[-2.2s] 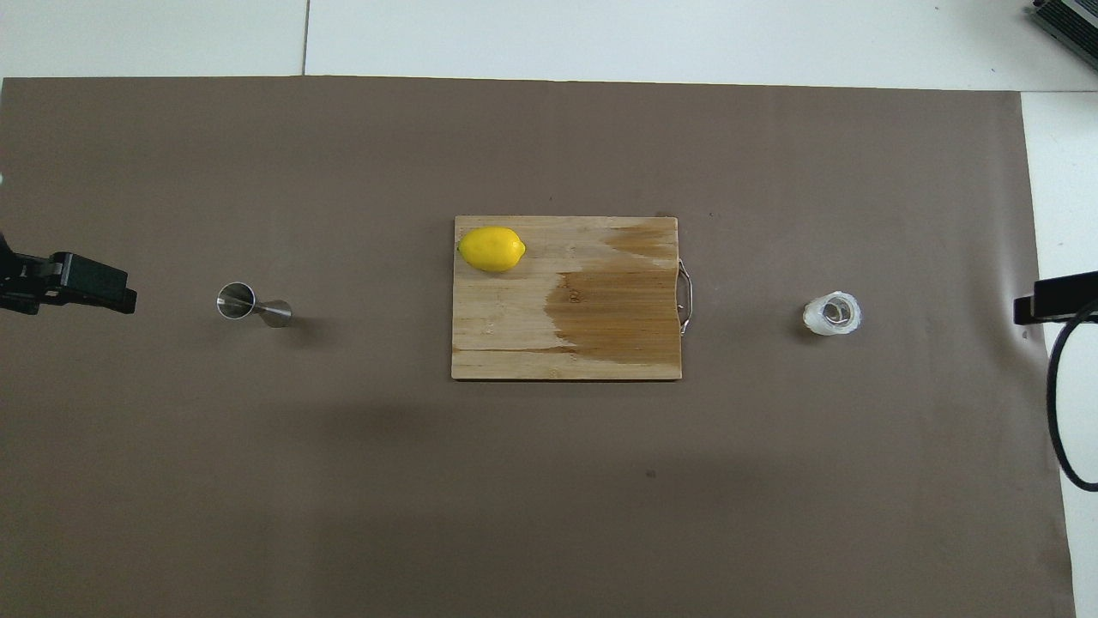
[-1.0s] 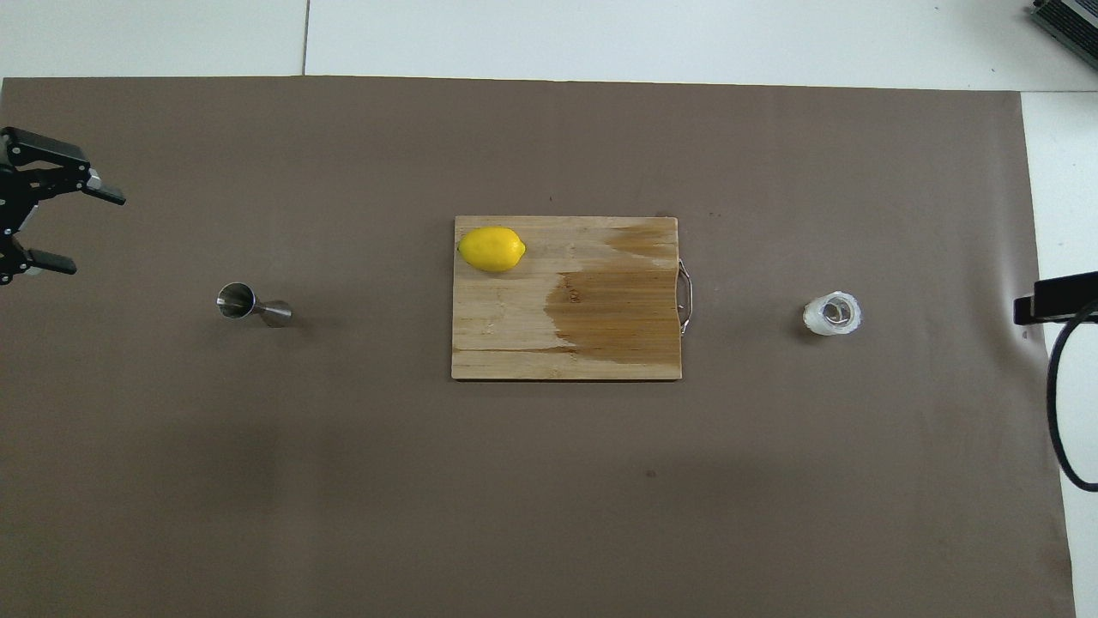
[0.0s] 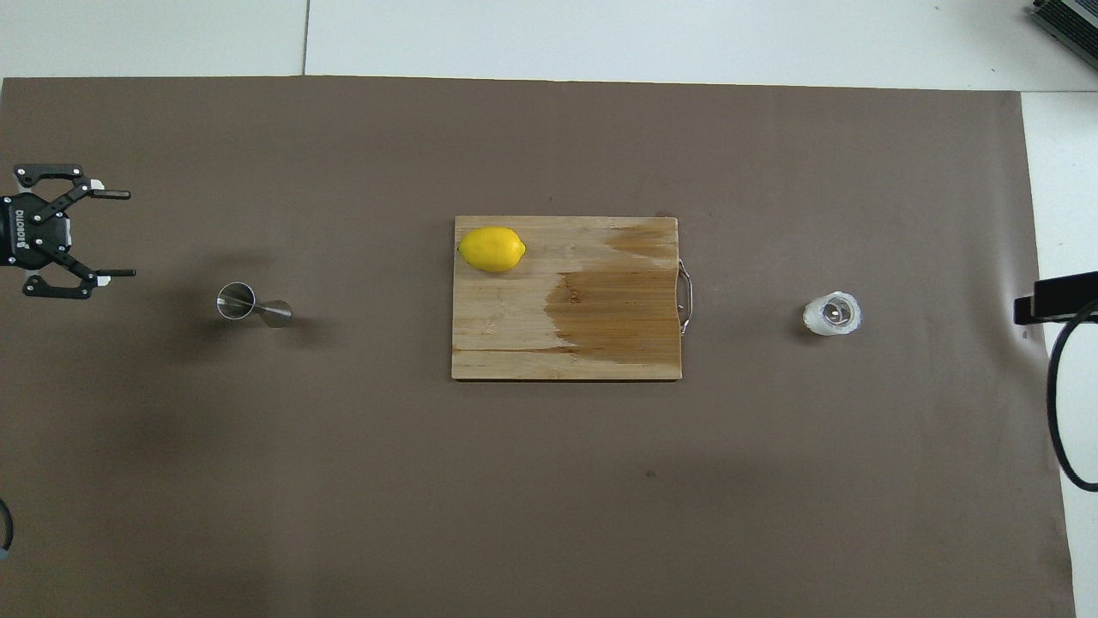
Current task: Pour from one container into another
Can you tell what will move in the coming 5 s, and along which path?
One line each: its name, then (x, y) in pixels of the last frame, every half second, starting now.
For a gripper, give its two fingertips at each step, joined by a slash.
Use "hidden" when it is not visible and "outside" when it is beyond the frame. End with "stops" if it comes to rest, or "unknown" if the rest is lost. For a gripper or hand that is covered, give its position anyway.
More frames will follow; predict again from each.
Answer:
steel jigger: (252, 306) (252, 306) (252, 306) (252, 306) (252, 306) (252, 306) (254, 303) (255, 295) (300, 278) (361, 259) (469, 257)
robot's left gripper: (127, 200)/(132, 271) (175, 246)/(181, 311) (222, 261)/(229, 322) (236, 271)/(245, 331) (253, 274)/(262, 332) (255, 280)/(263, 325) (262, 294)/(264, 310) (262, 290)/(264, 304) (290, 273)/(293, 288) (372, 250)/(375, 266) (483, 246)/(488, 262)

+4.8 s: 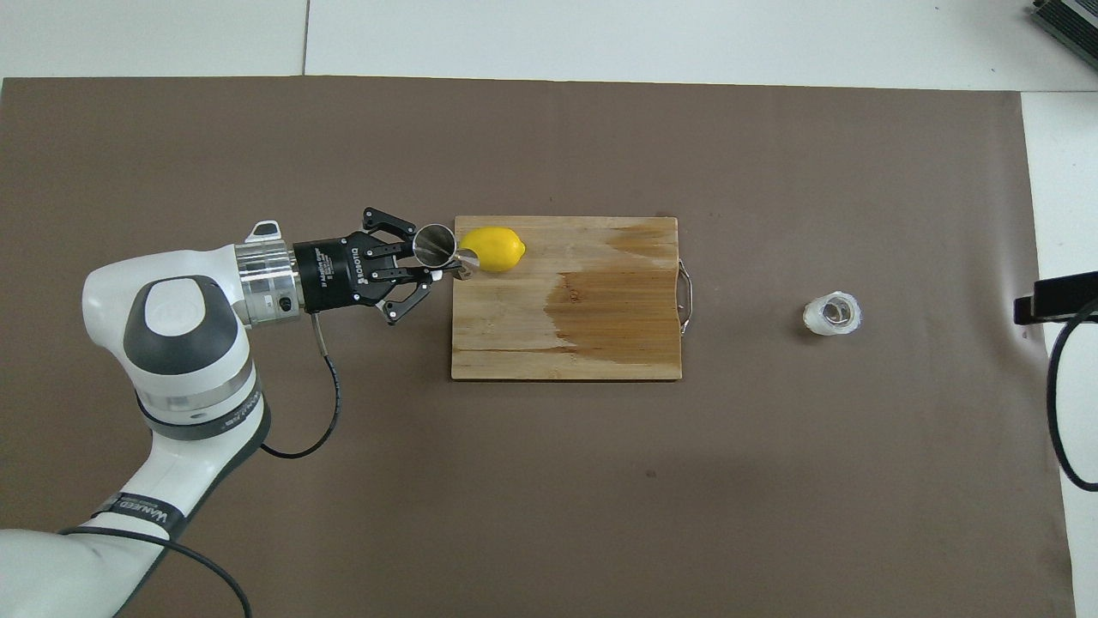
steel jigger: (444, 252) (519, 266) (555, 278) (573, 288) (578, 290) (578, 293) stops
robot's left gripper: (455, 244)/(459, 260) (524, 258)/(529, 273) (557, 273)/(563, 287) (575, 287)/(581, 300) (576, 286)/(582, 299) (576, 289)/(581, 302) (567, 277)/(584, 319) (546, 259)/(569, 319) (522, 253)/(531, 318) (482, 263)/(455, 320) (423, 254)/(367, 286)
robot's right gripper: outside/(1024, 311) outside/(1024, 311) outside/(1024, 311) outside/(1024, 311) outside/(1024, 311) outside/(1024, 311) outside/(1024, 311) outside/(1024, 311) outside/(1025, 314) outside/(1019, 329) outside/(1067, 352)

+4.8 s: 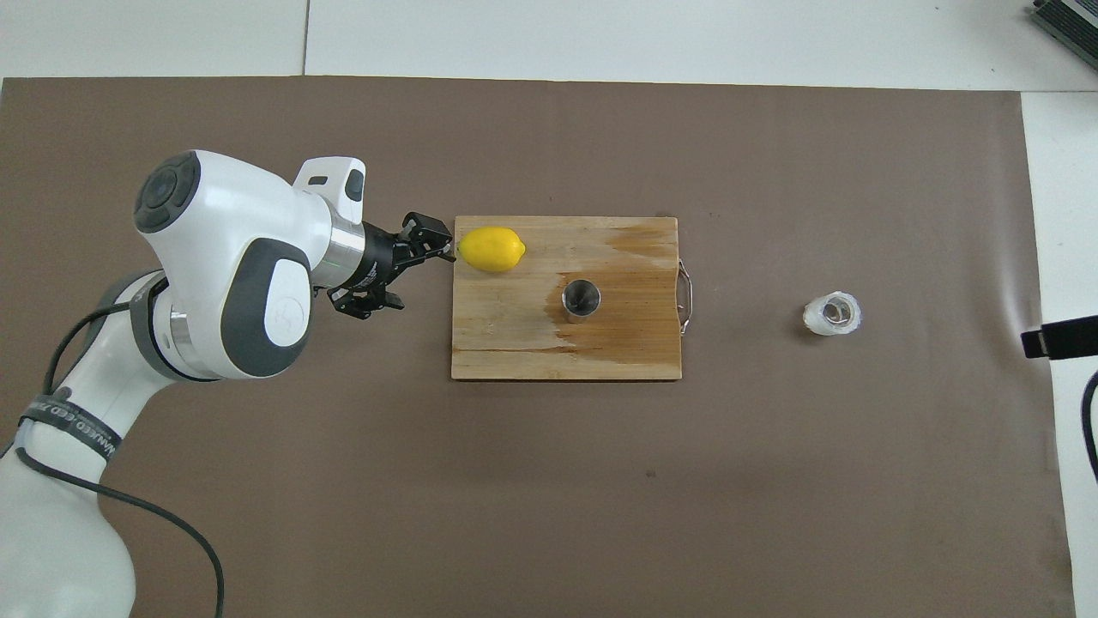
clear shot glass: (832, 314) (832, 314) (832, 314) (832, 314) (832, 314) (832, 314) (832, 314) (832, 314) (832, 314) (823, 304) (789, 276)
robot's left gripper: (448, 255)/(401, 298) (363, 252)/(297, 269) (232, 223)/(151, 222) (150, 224)/(57, 226) (159, 230)/(70, 233) (148, 275)/(61, 280) (130, 286)/(36, 291) stops
robot's right gripper: outside/(1034, 344) outside (1084, 310)/(1055, 376) (969, 283)/(955, 346) (887, 284)/(881, 343) (852, 290)/(850, 348) (833, 282)/(830, 341) (820, 284)/(817, 341) (812, 296)/(810, 330) (811, 296)/(809, 326) (766, 262)/(763, 293)

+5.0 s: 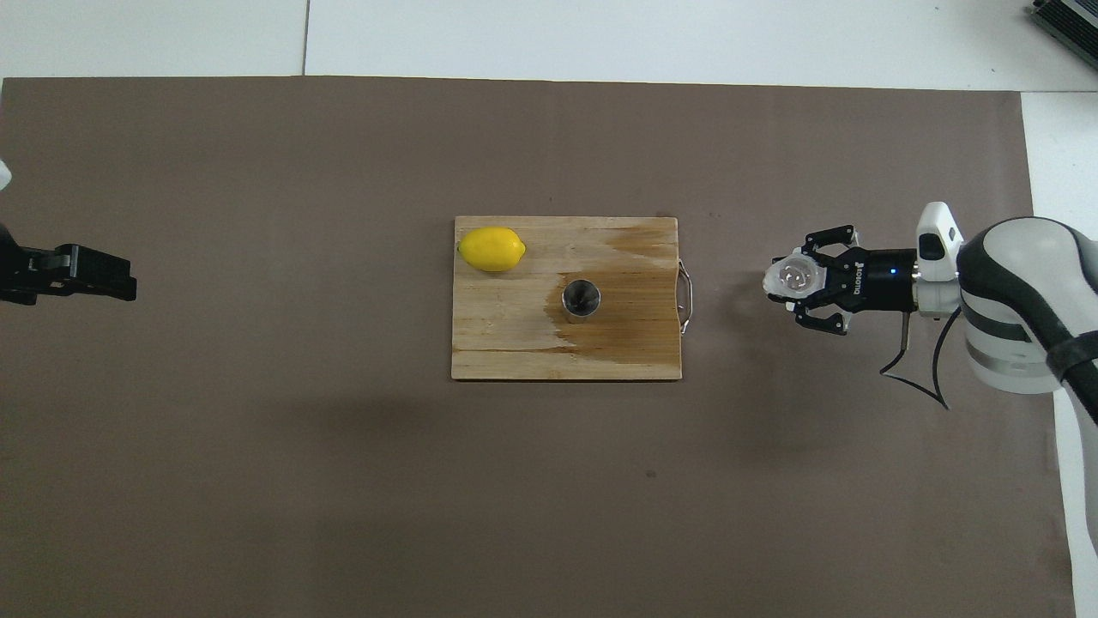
clear shot glass: (793, 276) (691, 264) (624, 281) (613, 290) (612, 294) (612, 294) (612, 292) (613, 290) (614, 286) (627, 278) (710, 270)
robot's right gripper: (769, 262)/(765, 294) (676, 251)/(670, 285) (616, 265)/(610, 300) (614, 274)/(610, 309) (614, 275)/(612, 309) (615, 274)/(613, 309) (615, 272)/(614, 307) (613, 272)/(611, 308) (616, 266)/(613, 301) (611, 258)/(605, 293) (664, 240)/(659, 276)

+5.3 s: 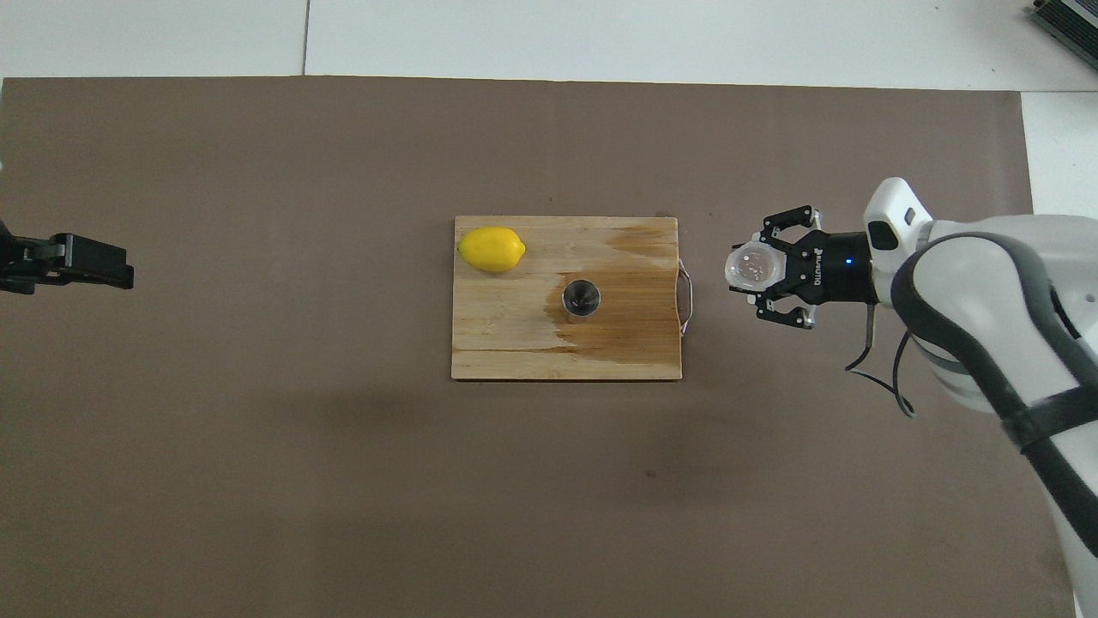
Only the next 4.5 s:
clear shot glass: (755, 266) (819, 305) (815, 321) stops
robot's right gripper: (731, 250)/(728, 285) (795, 288)/(794, 322) (793, 304)/(791, 334) (794, 305)/(793, 336) (803, 291)/(801, 350) (836, 283)/(835, 347) (897, 293)/(885, 357) (973, 296)/(923, 349) (961, 320)/(878, 332) outside/(1005, 344)

